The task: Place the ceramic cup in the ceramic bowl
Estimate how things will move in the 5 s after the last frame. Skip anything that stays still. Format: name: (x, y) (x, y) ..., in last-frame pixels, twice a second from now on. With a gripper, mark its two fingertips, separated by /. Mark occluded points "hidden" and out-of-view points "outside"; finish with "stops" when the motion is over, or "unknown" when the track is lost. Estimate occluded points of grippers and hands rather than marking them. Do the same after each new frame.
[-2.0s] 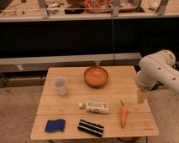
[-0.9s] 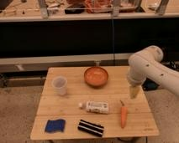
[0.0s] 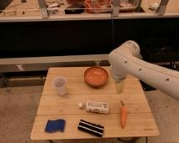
robot's right gripper: (118, 93)/(110, 75) (111, 91)/(100, 74) (105, 89)/(92, 74) (99, 88)/(84, 74) (94, 87)/(79, 74) (90, 86)/(74, 75) (86, 85)/(70, 76) (82, 85)/(65, 77) (79, 85)/(62, 79) (78, 86)/(60, 81) (77, 87)/(59, 84)

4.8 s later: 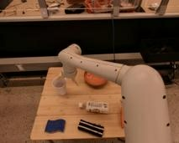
translucent white cup: (60, 85) (60, 85) (60, 85) (60, 85) (61, 85) (65, 84) (69, 84) (76, 81) (81, 78) (83, 77) (85, 76)
robot's right gripper: (77, 87)/(59, 83) (77, 87)/(59, 85) (77, 88)/(59, 86) (77, 89)/(60, 87) (73, 89)/(63, 89) (70, 88)/(68, 88) (76, 86)/(74, 86) (83, 83)/(81, 83) (87, 81)/(86, 81) (90, 80)/(88, 80) (92, 79)/(91, 79)

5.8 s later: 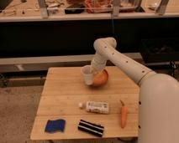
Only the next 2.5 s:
translucent white cup: (88, 75) (89, 74) (89, 74) (90, 75) (92, 72) (96, 76)
robot's right gripper: (94, 79)/(92, 78) (95, 79)/(92, 78) (99, 80)/(90, 76) (103, 81)/(87, 74) (104, 80)/(88, 74) (106, 76)/(89, 70)

